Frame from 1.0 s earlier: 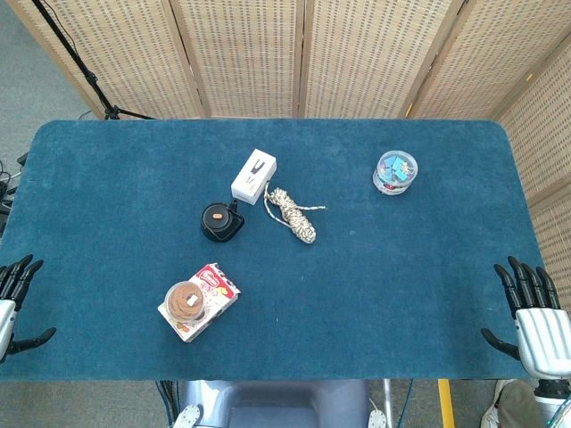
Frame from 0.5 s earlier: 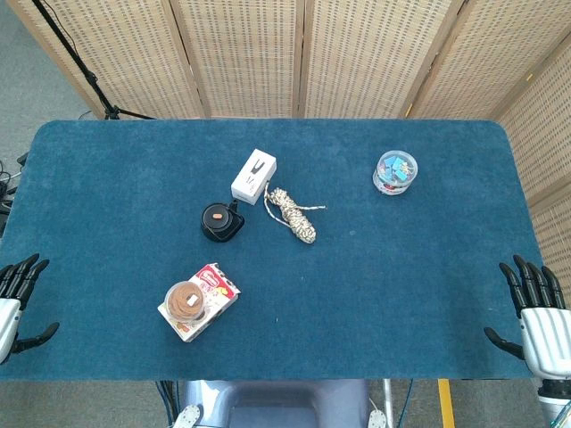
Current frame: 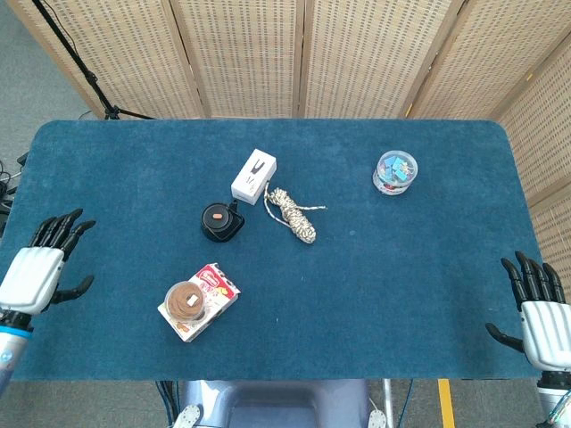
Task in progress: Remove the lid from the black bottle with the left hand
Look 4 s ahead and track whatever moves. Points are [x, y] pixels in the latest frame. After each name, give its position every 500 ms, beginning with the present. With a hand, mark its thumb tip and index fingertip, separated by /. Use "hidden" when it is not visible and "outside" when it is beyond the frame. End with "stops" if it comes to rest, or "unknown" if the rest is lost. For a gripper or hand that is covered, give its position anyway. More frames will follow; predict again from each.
round black lid with orange knob: [217, 216] [217, 216] [217, 216] [217, 216] [217, 216] [218, 218] [201, 210] [185, 228] [179, 235]
left robot hand: [92, 276]/[95, 222] [149, 228]/[158, 203] [194, 221]/[201, 203] [204, 231]/[212, 203] [206, 230]/[214, 204] [206, 230]/[215, 205] [193, 221]/[197, 199] [179, 238]/[182, 219] [157, 246]/[154, 202]
right robot hand: [487, 325]/[502, 259] [491, 320]/[508, 255] [496, 317]/[514, 252] [499, 317]/[519, 252] [501, 316]/[522, 251] [501, 316]/[523, 251] [500, 317]/[519, 253] [496, 319]/[514, 255] [492, 320]/[508, 256]

